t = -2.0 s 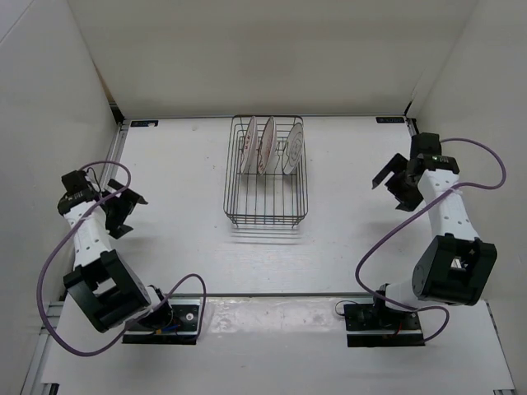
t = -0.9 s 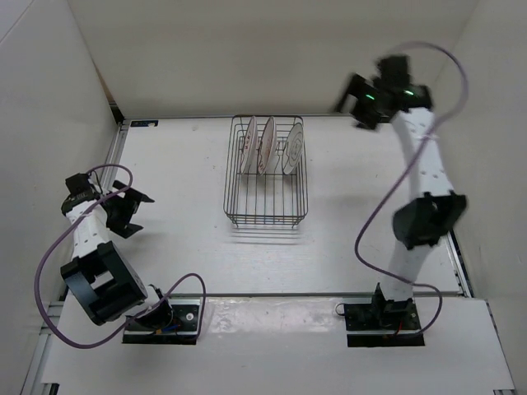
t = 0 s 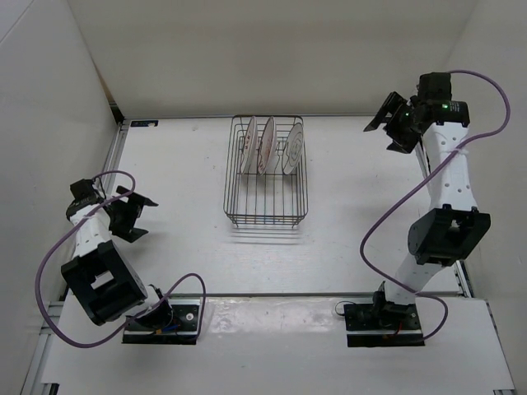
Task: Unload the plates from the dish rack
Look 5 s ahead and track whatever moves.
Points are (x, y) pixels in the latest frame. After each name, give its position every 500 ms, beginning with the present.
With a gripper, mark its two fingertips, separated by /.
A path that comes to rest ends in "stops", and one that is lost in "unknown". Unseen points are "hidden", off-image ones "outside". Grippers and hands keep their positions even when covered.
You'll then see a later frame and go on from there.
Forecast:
white plate with dark rim: (293, 149) (293, 149) (293, 149) (293, 149) (293, 149) (293, 149) (293, 149) (292, 149) (294, 144) (341, 114) (368, 153)
robot's left gripper: (147, 230)/(156, 205) (151, 228)/(161, 203) (155, 229)/(165, 205) (156, 229)/(168, 205) (156, 229)/(168, 206) (155, 232)/(169, 210) (153, 234)/(168, 213) (153, 235)/(168, 213) (154, 235)/(168, 214) stops
robot's right gripper: (366, 130)/(387, 146) (272, 140)/(296, 147) (283, 137)/(307, 143) (284, 132)/(309, 136) (284, 140)/(309, 141) (289, 143)/(311, 143) (297, 145)/(308, 145) (301, 142)/(301, 142) (302, 137)/(303, 137) (352, 108)/(353, 108) (407, 148)/(408, 149)

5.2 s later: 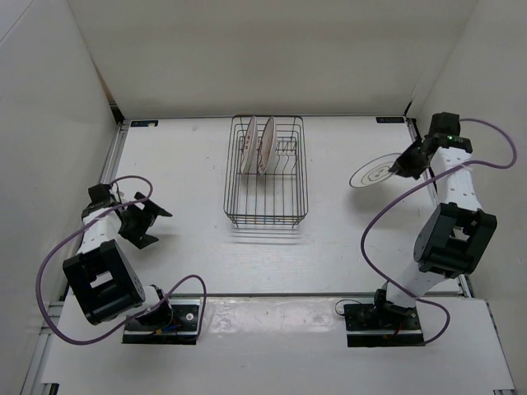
white plate with dark rim: (377, 170) (366, 182) (355, 194) (350, 194) stops
orange-patterned plate: (249, 145) (249, 145) (249, 145) (249, 145) (249, 145) (249, 145) (249, 145) (249, 145) (230, 121) (201, 85) (147, 104)
wire dish rack: (266, 170) (266, 170) (266, 170) (266, 170) (266, 170) (266, 170) (267, 170) (267, 170) (262, 169) (255, 168) (254, 168)
robot's left gripper: (158, 238)/(170, 215) (159, 238)/(170, 215) (159, 239)/(171, 216) (159, 240)/(171, 217) (151, 212)/(159, 189) (232, 110)/(253, 106) (240, 137)/(261, 137) (251, 144)/(257, 144) (246, 140)/(246, 140) (211, 90)/(212, 90) (167, 101)/(167, 101)
robot's right gripper: (392, 170)/(392, 170) (381, 186)/(381, 187) (371, 195)/(377, 205) (372, 200)/(379, 211) (381, 187)/(390, 197) (381, 191)/(390, 202) (379, 192)/(389, 203) (379, 193)/(391, 206) (375, 206)/(388, 219) (372, 209)/(385, 222) (369, 216)/(382, 231)

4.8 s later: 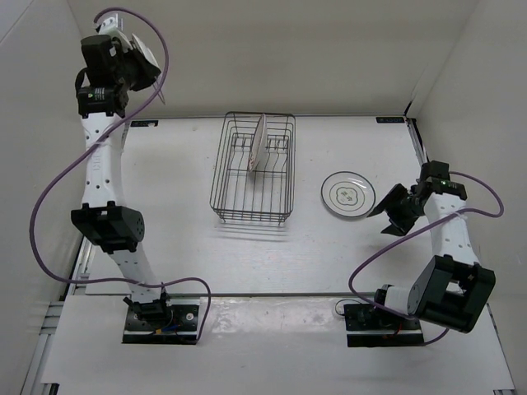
orange-patterned plate: (149, 69) (145, 150) (142, 201) (140, 217) (134, 215) (133, 212) (133, 213) (133, 214) (133, 214) (135, 213) (139, 210)
orange-patterned plate: (259, 142) (259, 142) (259, 142) (259, 142) (259, 142) (259, 142) (259, 142) (258, 141) (259, 126) (237, 111) (174, 141)
robot's left gripper: (160, 71)/(160, 71) (165, 166)/(165, 166) (152, 196)/(154, 196) (148, 203)/(167, 197) (185, 94)/(202, 85) (257, 145)/(273, 142) (261, 145)/(267, 144) (264, 139)/(267, 138) (262, 110)/(263, 109) (246, 100)/(247, 100) (177, 133)/(178, 133)
robot's right gripper: (369, 216)/(382, 230) (368, 220)/(381, 235) (366, 227)/(379, 242) (366, 232)/(379, 248) (365, 233)/(378, 248) (362, 239)/(376, 254) (364, 244)/(379, 258) (364, 247)/(380, 261) (362, 252)/(377, 267) (358, 253)/(372, 267) (352, 257)/(366, 271)

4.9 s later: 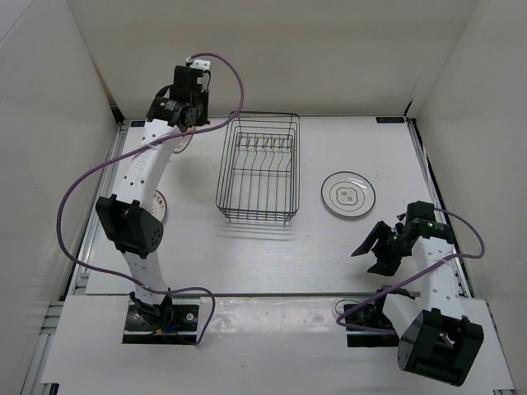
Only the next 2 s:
orange-patterned plate: (179, 129) (156, 179) (148, 197) (143, 205) (137, 210)
robot's left gripper: (197, 117)/(198, 118) (152, 181)/(154, 181) (152, 191)/(155, 191) (138, 196)/(163, 194) (135, 168)/(161, 161)
robot's right gripper: (353, 255)/(367, 269) (350, 258)/(364, 273) (350, 258)/(364, 273) (351, 253)/(366, 268) (360, 229)/(378, 246)

